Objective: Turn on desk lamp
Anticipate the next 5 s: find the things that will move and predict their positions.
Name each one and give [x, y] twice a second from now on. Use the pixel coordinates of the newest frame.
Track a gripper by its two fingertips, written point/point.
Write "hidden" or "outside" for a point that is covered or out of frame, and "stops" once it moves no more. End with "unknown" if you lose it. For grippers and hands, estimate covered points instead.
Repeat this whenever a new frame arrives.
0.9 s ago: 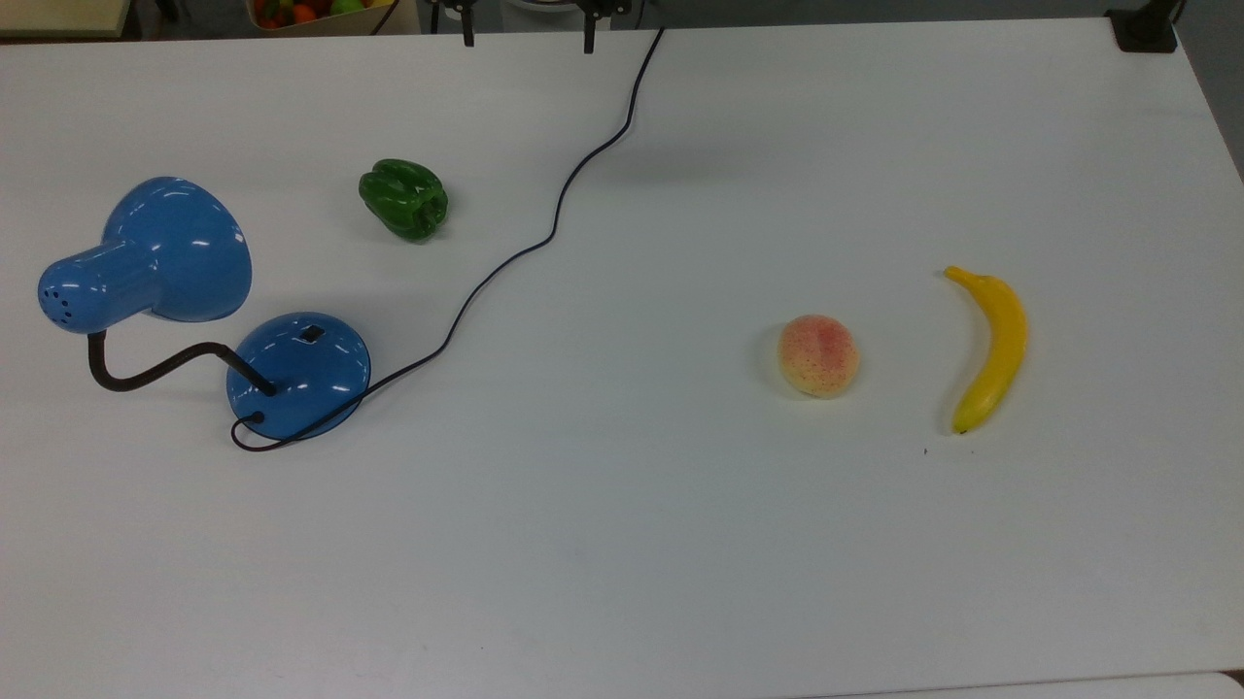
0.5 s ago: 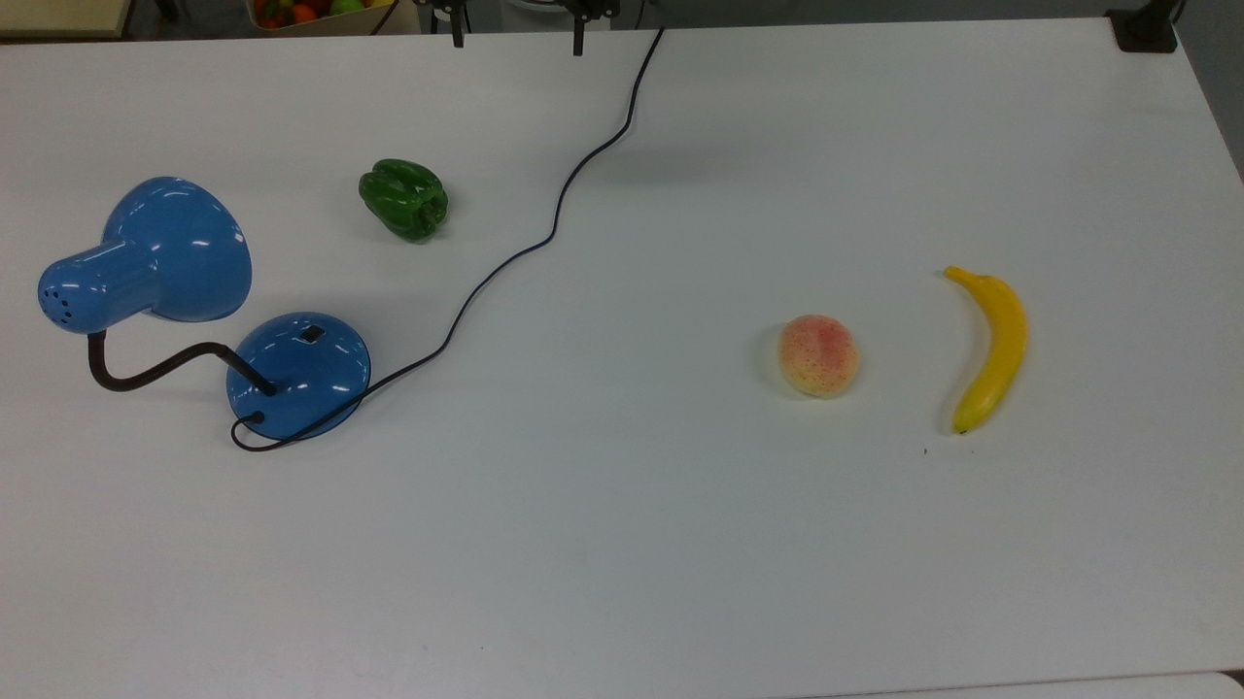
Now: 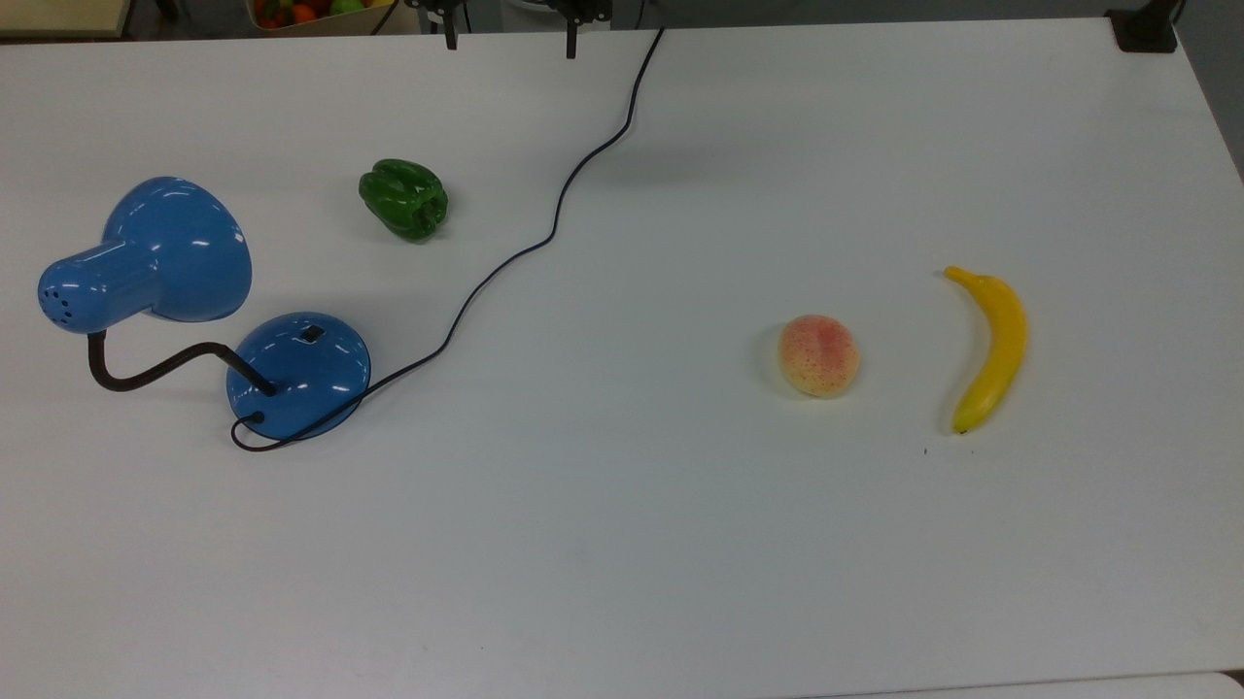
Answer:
gripper: [457, 46]/[565, 56] [483, 59]/[537, 64] [503, 63]/[504, 63] [462, 87]/[463, 87] [418, 160]/[419, 160] [377, 234]/[378, 235] [348, 291]/[349, 291] [333, 313]/[334, 314] [315, 331]/[316, 332] [304, 335]/[305, 336] [303, 339]/[304, 339]

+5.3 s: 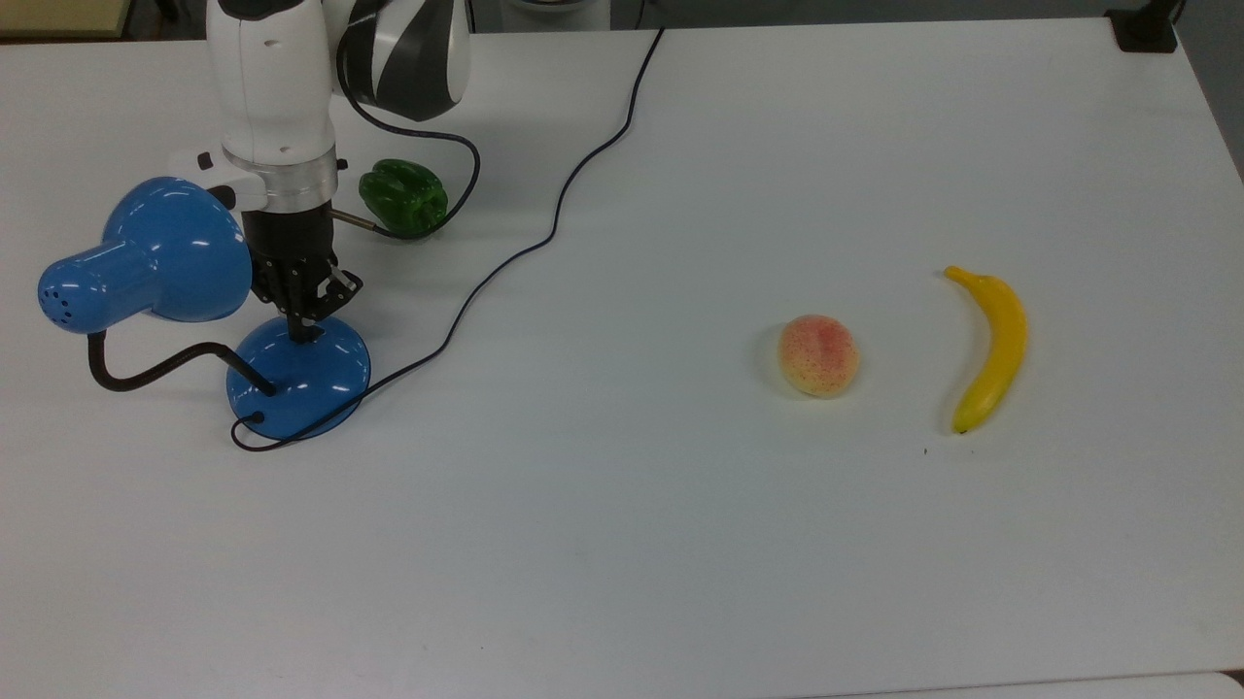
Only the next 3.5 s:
gripper: [303, 340]/[303, 340] [302, 344]/[302, 344] [301, 344]/[302, 344] [300, 331]/[301, 331] [368, 277]/[369, 277] [461, 170]/[461, 170] [492, 40]/[493, 40] [456, 21]/[515, 22]

